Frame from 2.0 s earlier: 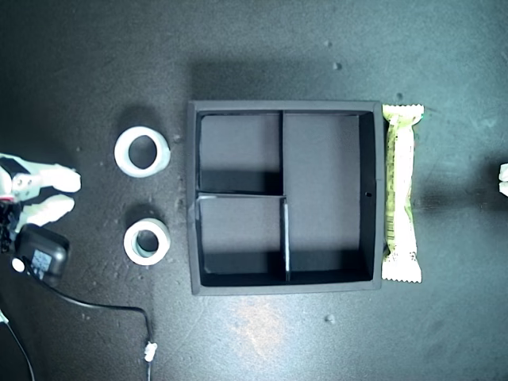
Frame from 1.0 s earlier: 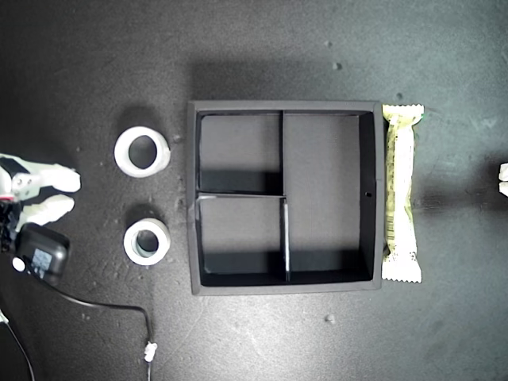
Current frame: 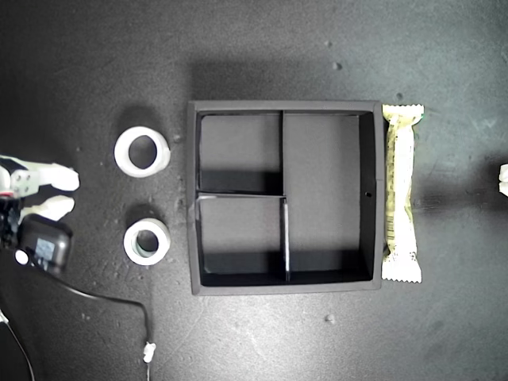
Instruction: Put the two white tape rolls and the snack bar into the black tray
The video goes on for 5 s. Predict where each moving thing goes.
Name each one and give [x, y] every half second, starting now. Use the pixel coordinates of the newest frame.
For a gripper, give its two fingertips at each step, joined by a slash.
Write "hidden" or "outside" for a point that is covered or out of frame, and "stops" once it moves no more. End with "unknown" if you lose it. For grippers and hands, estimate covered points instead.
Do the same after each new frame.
wide white tape roll: [142, 152] [142, 152] [142, 152] [141, 151] [138, 146] [135, 142] [151, 129] [194, 131] [223, 145] [237, 153] [238, 162]
yellow-green snack bar: [401, 193] [401, 193] [401, 193] [401, 193] [401, 193] [401, 193] [401, 193] [402, 192] [410, 196] [422, 206] [423, 204]
robot's left gripper: [61, 200]/[62, 193] [66, 210]/[66, 209] [97, 223]/[98, 218] [122, 196]/[130, 175] [133, 181]/[144, 160] [126, 160]/[129, 155] [142, 146]/[143, 144] [182, 153]/[184, 150] [213, 168]/[215, 166] [216, 180]/[217, 177] [218, 186]/[219, 184]
robot's right gripper: [500, 186]/[500, 186] [491, 171]/[491, 171] [467, 161]/[467, 161] [494, 191]/[494, 191] [458, 246]/[454, 239] [442, 243]/[427, 223] [424, 217]/[407, 196] [411, 205]/[394, 182] [414, 216]/[400, 201] [425, 240]/[413, 228] [434, 221]/[408, 196]

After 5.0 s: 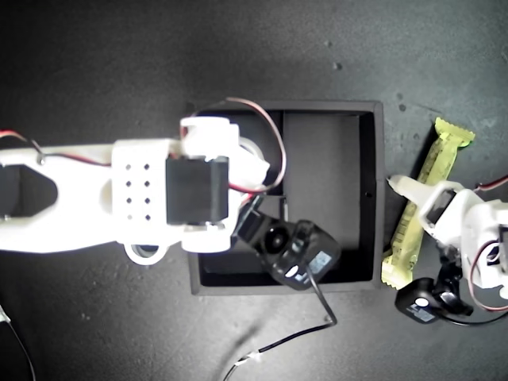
wide white tape roll: [238, 162] [237, 162] [244, 157] [248, 148] [242, 148] [243, 154] stops
small white tape roll: [147, 241] [147, 241] [147, 241] [147, 241] [147, 241] [147, 241] [147, 241] [147, 241] [147, 241] [145, 236] [178, 237]
yellow-green snack bar: [423, 204] [433, 211] [390, 247] [338, 268] [321, 221] [321, 215] stops
robot's left gripper: [218, 186]/[219, 184] [215, 186]/[216, 184] [222, 184]/[223, 182] [229, 175]/[230, 173] [224, 177]/[236, 154] [160, 204]/[173, 175] [113, 266]/[123, 245] [136, 275]/[145, 255] [139, 272]/[147, 254] [130, 250]/[131, 247] [182, 254]/[183, 251]
robot's right gripper: [434, 221]/[408, 196] [427, 223]/[423, 219] [378, 258]/[374, 254] [320, 274]/[316, 269] [332, 246]/[306, 218] [402, 201]/[380, 162] outside outside outside outside [506, 218]/[506, 217]

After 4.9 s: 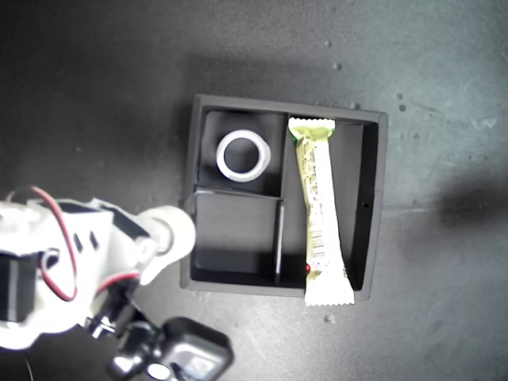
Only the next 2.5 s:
small white tape roll: [167, 234] [225, 247] [240, 237] [250, 237] stops
robot's left gripper: [163, 251]/[164, 249] [214, 267]/[216, 265] [223, 270]/[232, 252] [153, 256]/[164, 231] [57, 197]/[57, 196] [63, 192]/[63, 192]
robot's right gripper: outside [490, 219]/[489, 219] [485, 210]/[485, 210] [492, 206]/[492, 205] [488, 185]/[488, 184] [500, 178]/[500, 176]

